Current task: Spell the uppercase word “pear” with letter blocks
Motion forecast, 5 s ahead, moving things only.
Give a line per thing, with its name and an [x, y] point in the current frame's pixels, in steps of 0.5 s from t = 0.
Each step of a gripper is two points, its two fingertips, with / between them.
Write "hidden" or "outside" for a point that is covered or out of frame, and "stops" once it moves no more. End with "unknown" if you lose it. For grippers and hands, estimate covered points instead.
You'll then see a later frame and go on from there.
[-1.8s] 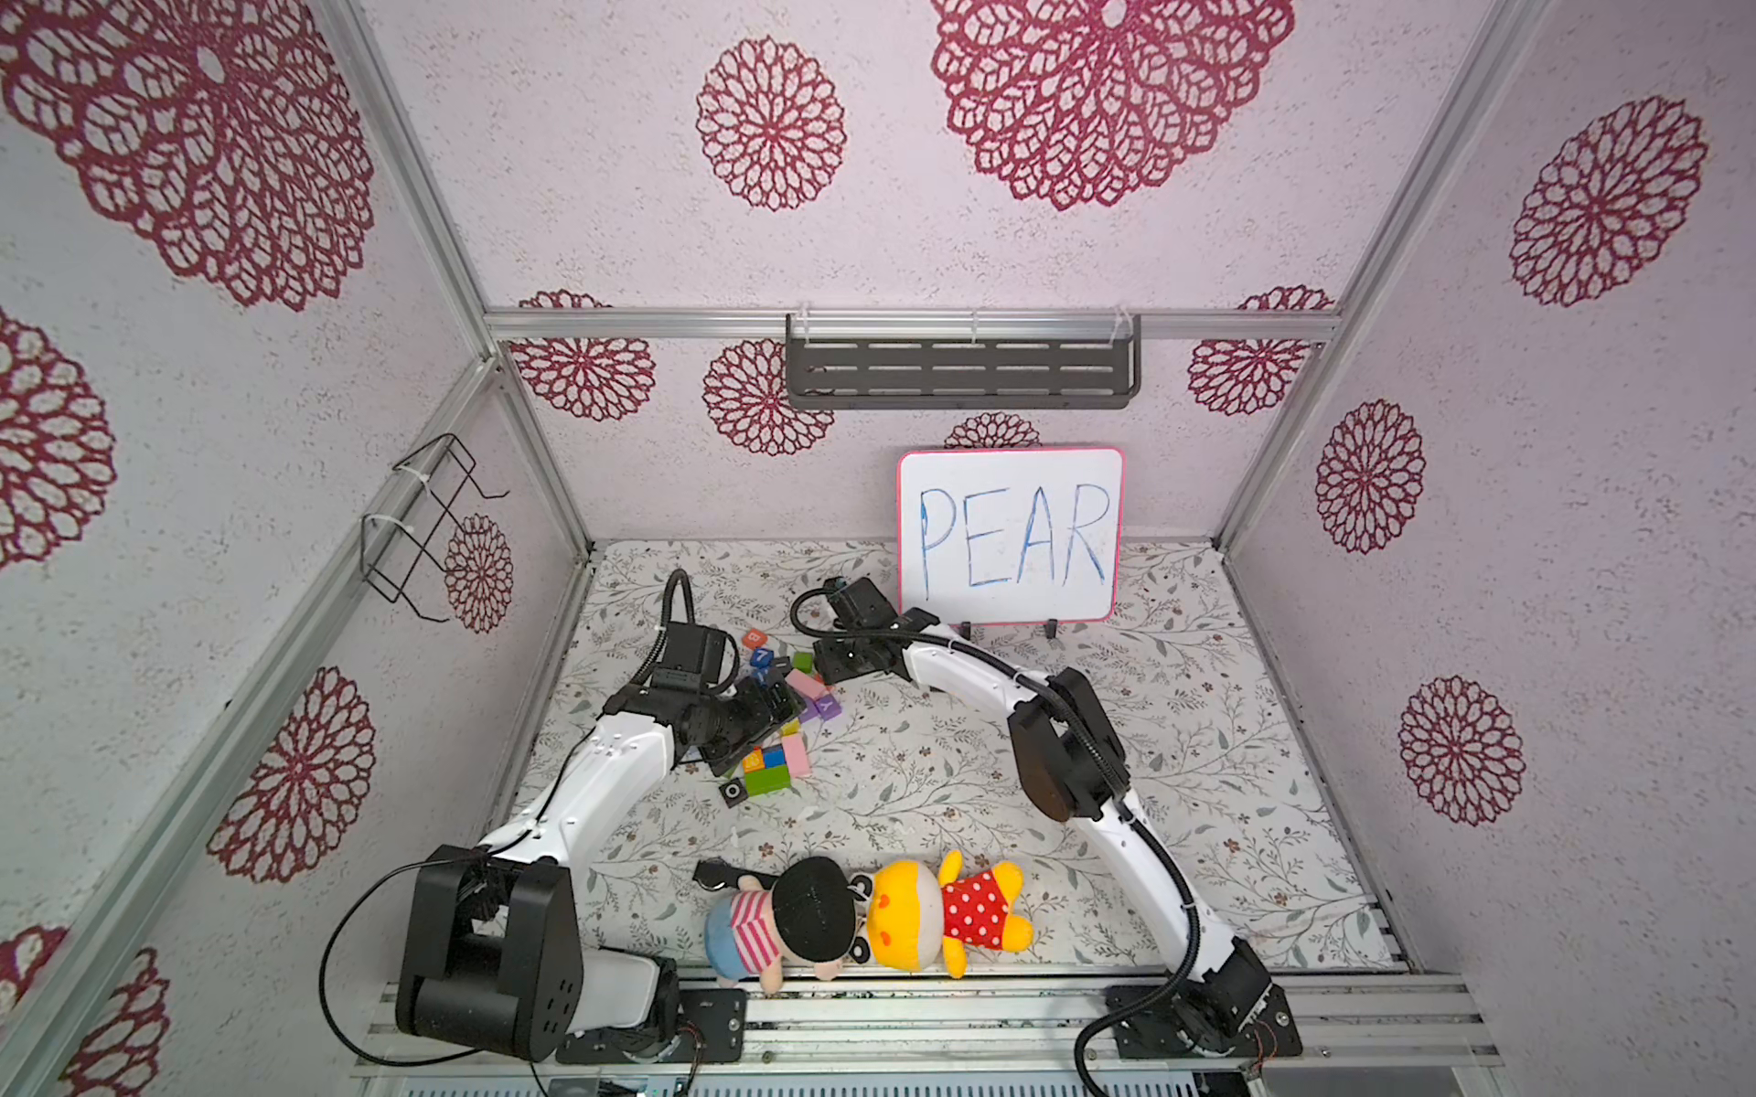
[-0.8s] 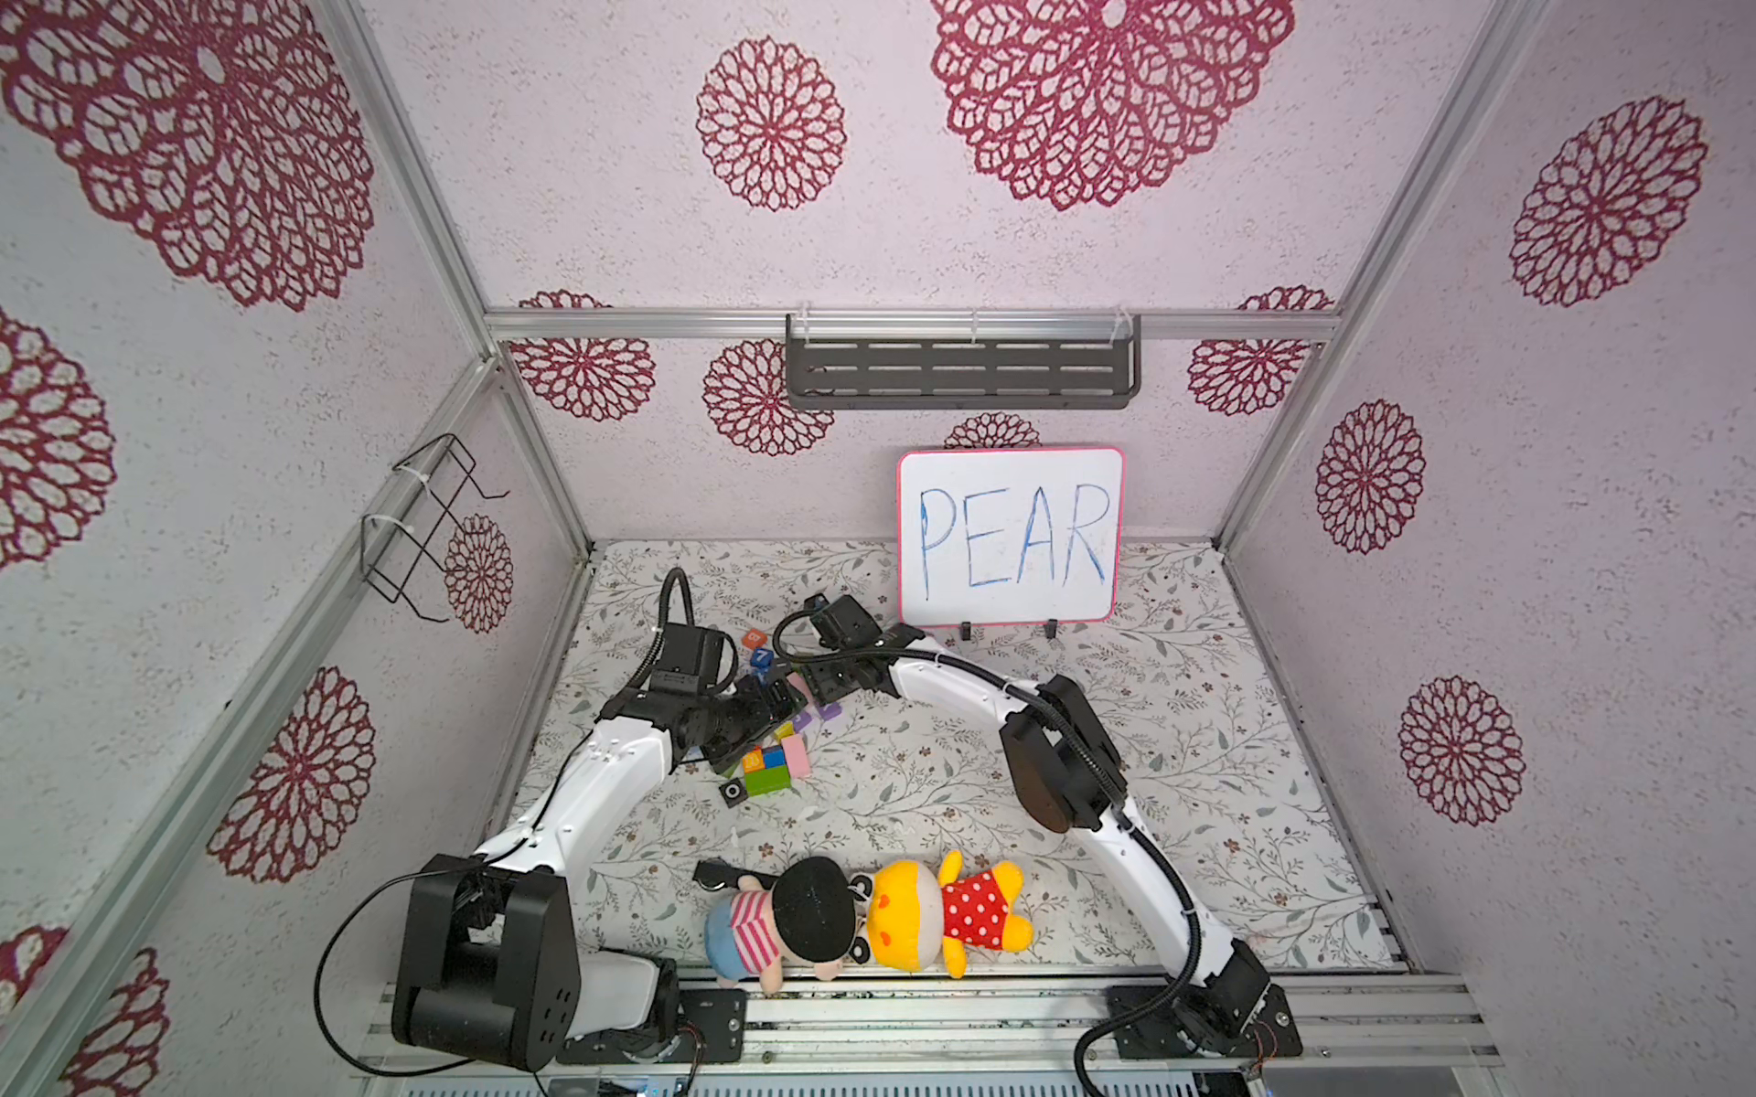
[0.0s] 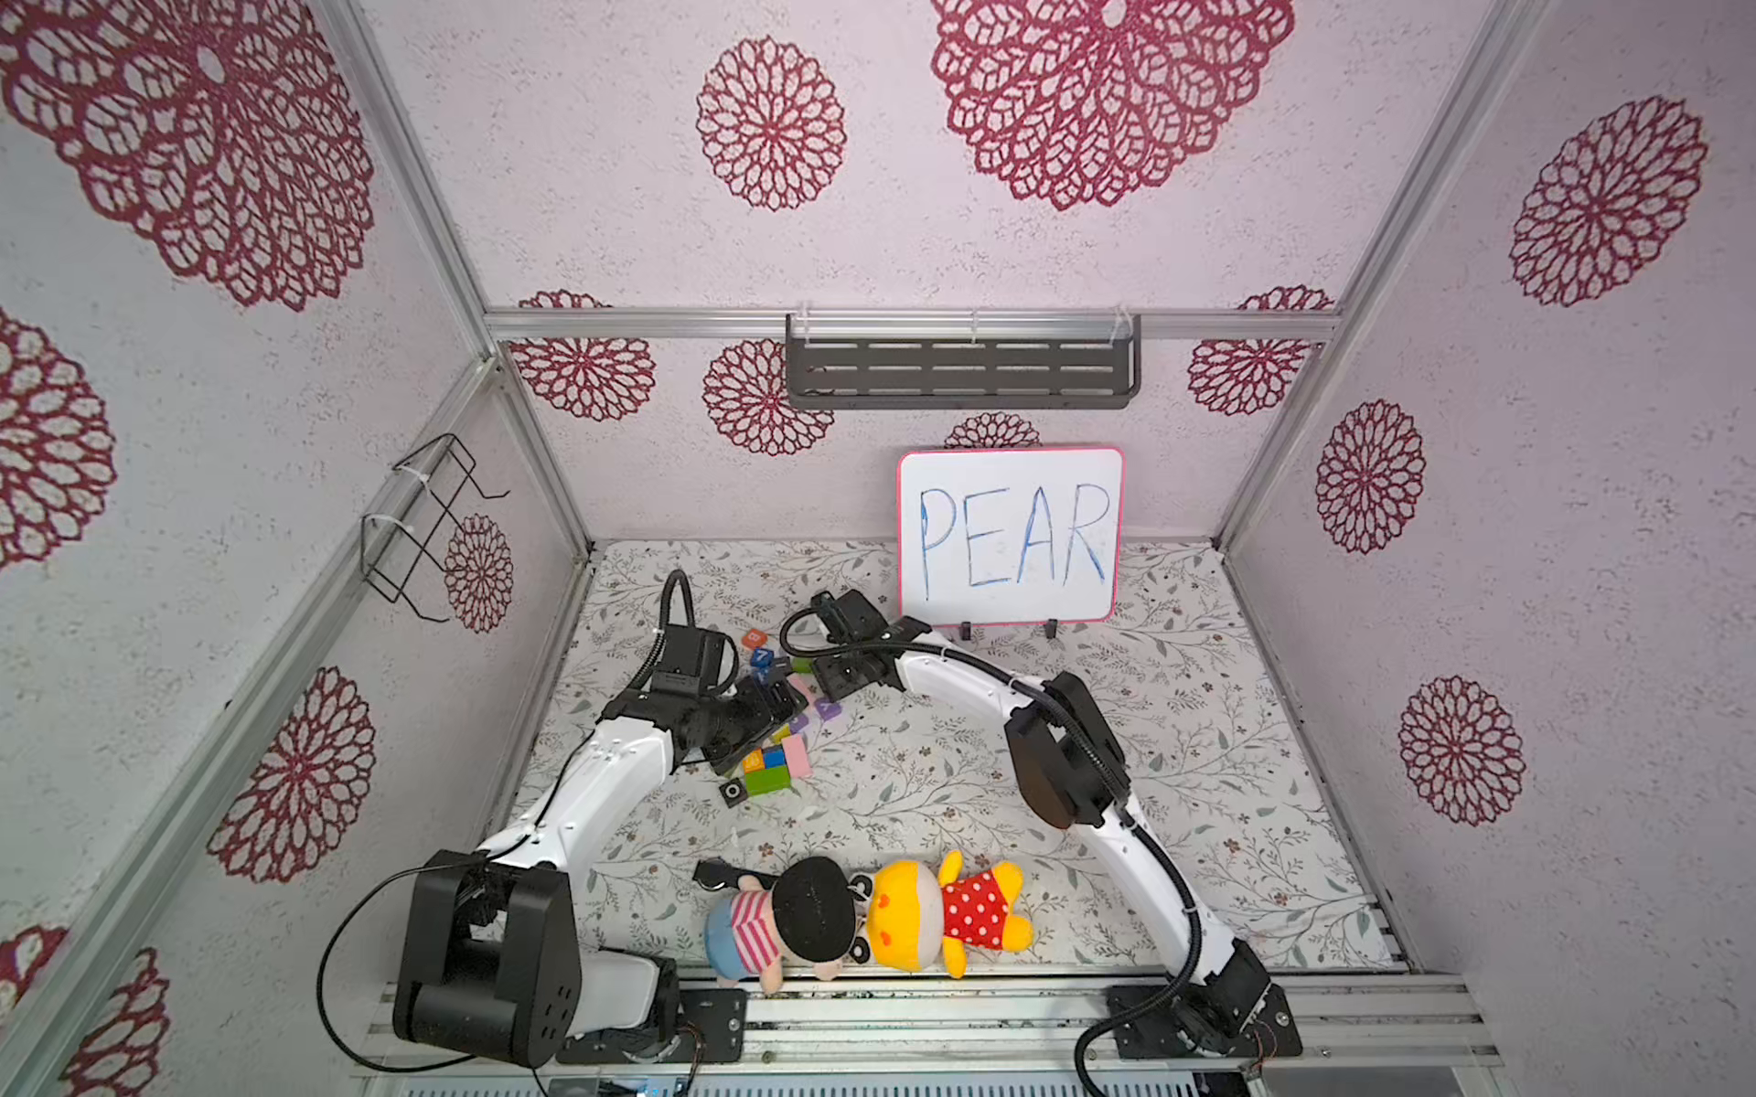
robot's left gripper: [756, 742]/[806, 703] [758, 743]/[807, 703] [758, 741]/[808, 702] [757, 738]/[806, 698] [756, 737]/[806, 698] [756, 737]/[806, 698] [756, 738]/[806, 698] [758, 738]/[808, 698] [806, 722]/[860, 690] [864, 697]/[919, 671] [863, 700]/[918, 673]
robot's right gripper: [823, 680]/[858, 661] [830, 674]/[859, 660] [827, 678]/[852, 665] [830, 681]/[852, 669] [833, 688]/[858, 674] [836, 688]/[857, 676] [836, 688]/[857, 678] [844, 688]/[867, 680] [899, 683]/[924, 679] [1013, 699]/[1039, 703] [1026, 698]/[1051, 705]

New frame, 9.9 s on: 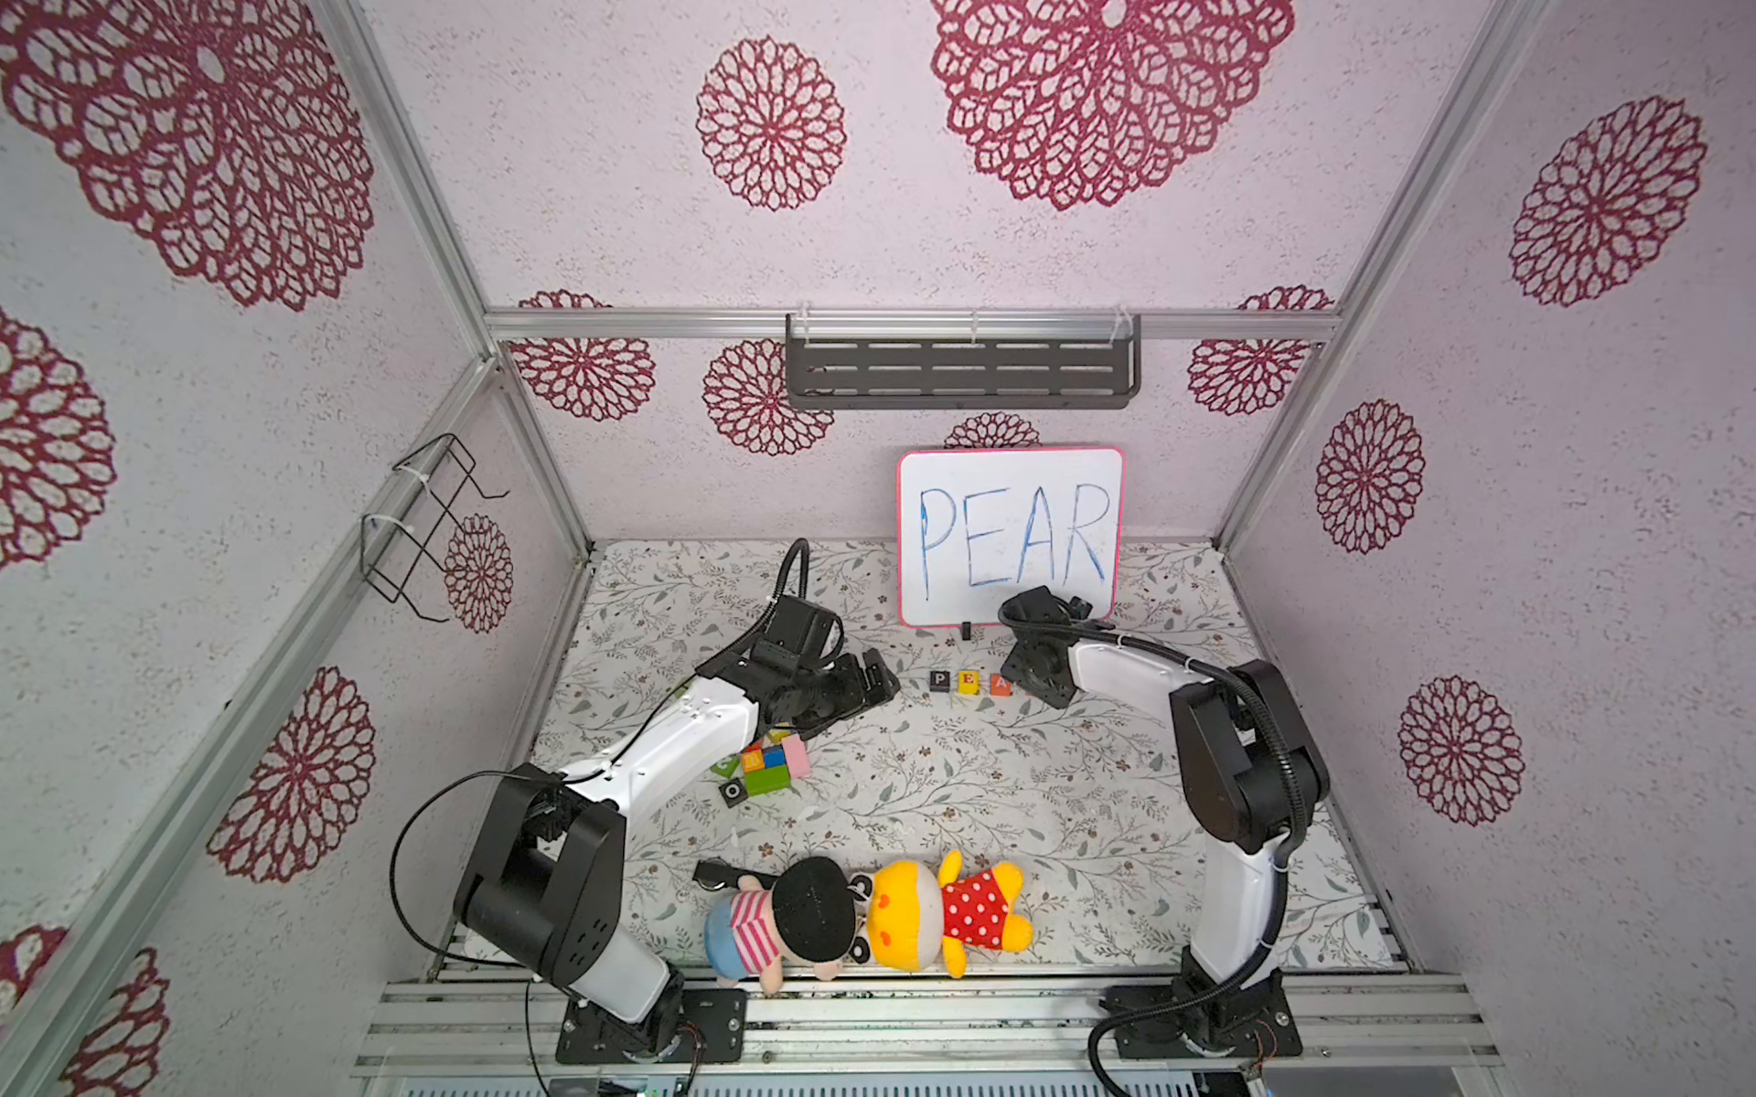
robot's left gripper: [842, 713]/[897, 685] [837, 710]/[893, 684] [835, 707]/[892, 682] [834, 709]/[891, 685] [834, 709]/[891, 685] [832, 709]/[889, 685] [657, 704]/[730, 690] [617, 700]/[687, 686] [609, 683]/[677, 668] [606, 672]/[674, 658] unknown
robot's right gripper: [1022, 669]/[1051, 687] [1021, 681]/[1053, 691] [1023, 686]/[1055, 696] [1022, 682]/[1050, 693] [1019, 673]/[1046, 684] [1021, 670]/[1050, 683] [1115, 692]/[1169, 698] [1128, 710]/[1200, 717] [1131, 690]/[1201, 697] [1126, 693]/[1195, 699] unknown

